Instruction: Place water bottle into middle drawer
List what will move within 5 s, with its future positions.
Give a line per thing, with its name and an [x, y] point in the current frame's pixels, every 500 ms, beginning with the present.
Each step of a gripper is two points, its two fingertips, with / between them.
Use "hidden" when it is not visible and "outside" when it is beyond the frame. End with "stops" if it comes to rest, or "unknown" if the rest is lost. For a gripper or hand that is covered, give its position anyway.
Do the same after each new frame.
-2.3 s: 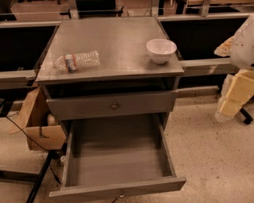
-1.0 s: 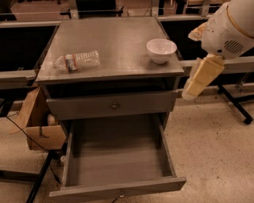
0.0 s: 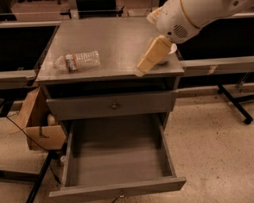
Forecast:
robot gripper: [139, 74]/[148, 18] [117, 67]/[131, 16] [114, 69]/[128, 19] [106, 71]/[121, 27] [100, 73]/[115, 37] [95, 74]/[110, 41] [90, 73]/[105, 43] [83, 73]/[99, 42] [81, 71]/[95, 45] [81, 68]/[91, 49] [81, 66]/[87, 54]

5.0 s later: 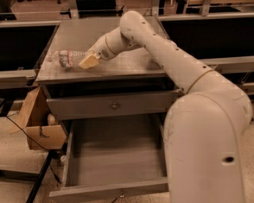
clear plastic water bottle: [71, 59] [78, 65] [84, 72] [92, 85] [105, 113] [112, 136] [114, 143] [117, 147] [122, 154] [123, 157] [124, 159]
robot gripper: [81, 66]/[87, 54] [89, 72]/[94, 58] [97, 79]/[101, 62] [106, 92]/[110, 74] [119, 118]/[122, 101] [122, 141]/[126, 127] [123, 148]/[127, 135] [125, 152]/[130, 140] [129, 159]/[133, 149] [130, 164]/[133, 154] [129, 166]/[133, 156]

